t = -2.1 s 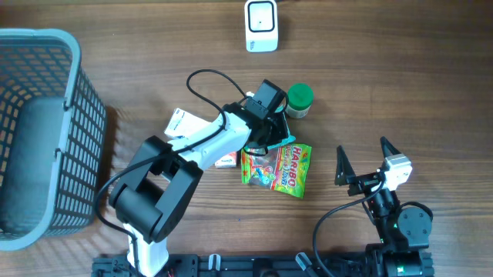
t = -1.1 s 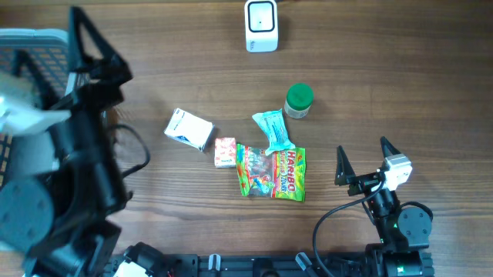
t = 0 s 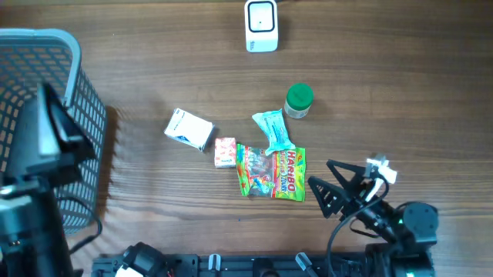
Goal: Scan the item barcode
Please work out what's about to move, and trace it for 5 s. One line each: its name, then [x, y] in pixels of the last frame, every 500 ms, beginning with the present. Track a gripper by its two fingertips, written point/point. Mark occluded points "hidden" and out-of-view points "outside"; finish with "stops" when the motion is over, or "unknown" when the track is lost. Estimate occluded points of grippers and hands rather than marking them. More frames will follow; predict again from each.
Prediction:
teal wipes packet: [273, 131] [273, 131] [273, 131] [273, 131] [273, 131] [273, 131] [249, 122] [208, 115] [204, 122] [203, 106] [197, 80]
left gripper: [0, 173]/[42, 83] [0, 250]/[35, 178] outside outside outside outside outside outside [33, 211]/[98, 195] [96, 144]/[153, 141] [129, 149]/[176, 149]
right gripper: [309, 178]/[328, 162] [341, 192]/[330, 162] [349, 171]/[340, 136] [269, 146]/[272, 121] [254, 148]/[273, 130] [256, 154]/[272, 137] [241, 134]/[250, 126] [216, 122]/[216, 117] [216, 128]/[216, 123] [214, 114]/[214, 109] [206, 91]/[206, 87]

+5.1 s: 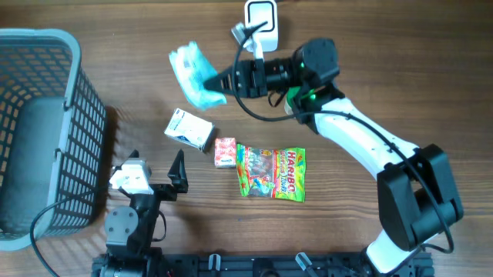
teal wipes packet: [196, 75] [230, 53] [264, 30] hidden hidden hidden [464, 106] stops
right gripper: [205, 87]/[205, 82] [235, 67]/[237, 60] [266, 48]/[270, 38] [263, 23]/[272, 20] [267, 16]/[276, 13] [359, 62]/[368, 58] [443, 101]/[445, 90] [389, 76]/[367, 44] [294, 91]/[297, 66] [279, 109]/[317, 98] [278, 110]/[316, 101]

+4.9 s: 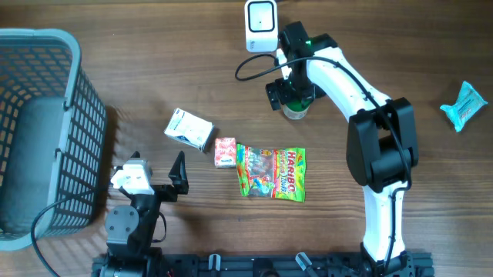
teal wipes packet: [464, 106] [464, 106] [464, 106] [464, 106] [464, 106] [464, 106] [464, 106] [464, 106] [469, 113] stops
jar with green lid: [297, 102] [300, 110] [267, 125] [251, 142] [260, 127] hidden hidden hidden [456, 88] stops
right gripper: [276, 109]/[317, 99] [287, 117]/[313, 111] [252, 123]/[280, 135] [236, 138]/[265, 148] [242, 125]/[275, 129] [241, 17]/[262, 8] [251, 9]/[276, 3] [293, 9]/[310, 2] [441, 79]/[461, 100] [376, 63]/[354, 56] [269, 182]/[261, 160]

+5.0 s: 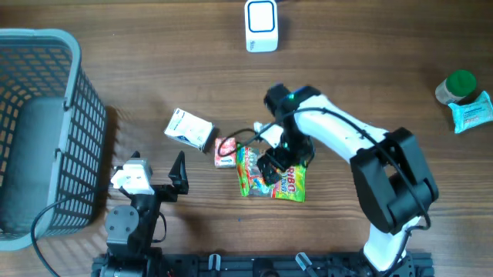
jar with green lid: [455, 87] [455, 87] [455, 87] [455, 87] [455, 87] [455, 87] [455, 87] [455, 87] [455, 87] [458, 90] [463, 96]
green Haribo bag: [271, 172] [267, 158] [281, 145] [285, 148] [287, 148] [272, 139] [238, 109] [227, 77] [238, 44] [283, 41] [353, 60]
right gripper: [269, 182]/[261, 160] [270, 158]/[267, 138] [284, 146]/[276, 135] [280, 155]/[259, 136] [264, 161]/[253, 145] [264, 146]/[257, 137] [242, 114]/[239, 106] [244, 87]/[241, 77] [249, 50]/[248, 40] [291, 45]/[289, 35] [358, 62]/[353, 52]

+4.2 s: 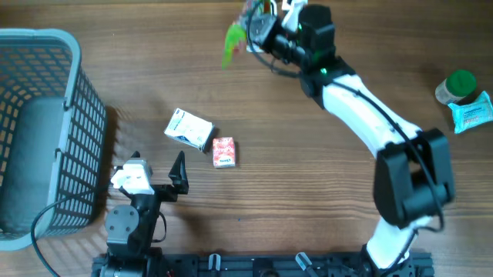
teal wipes packet: [471, 112] [474, 117] [477, 123] [479, 128] stops
jar with green lid: [455, 87] [460, 92] [466, 98] [471, 103] [475, 105] stops
green Haribo bag: [242, 30] [311, 49] [381, 68] [450, 87] [449, 85] stops
small pink tissue pack: [223, 152] [223, 152] [223, 152] [223, 152] [223, 152] [223, 152] [223, 143] [230, 115] hidden hidden hidden
right gripper: [251, 35]/[250, 25] [318, 52]/[315, 42] [385, 69]/[379, 58] [451, 86]/[444, 75] [351, 98]/[331, 71] [224, 154]/[220, 137] [229, 142]/[226, 134] [233, 114]/[233, 110] [255, 40]/[258, 32] [286, 16]/[291, 8] [317, 8]/[326, 1]

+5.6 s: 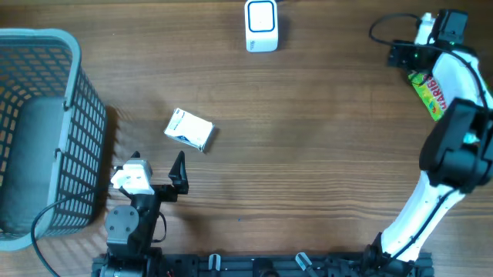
white and blue box: [190, 129] [190, 129] [197, 129] [233, 120] [280, 105] [280, 106] [281, 134] [281, 140] [275, 128] [275, 127] [250, 108]
right gripper: [393, 66]/[392, 46] [234, 121]/[210, 110] [226, 127]/[214, 115] [244, 122]/[238, 111] [276, 110]/[268, 102] [296, 105]/[277, 94] [276, 113]/[257, 106] [308, 141]/[274, 109] [304, 146]/[272, 112] [293, 132]/[277, 114] [256, 105]/[250, 97]

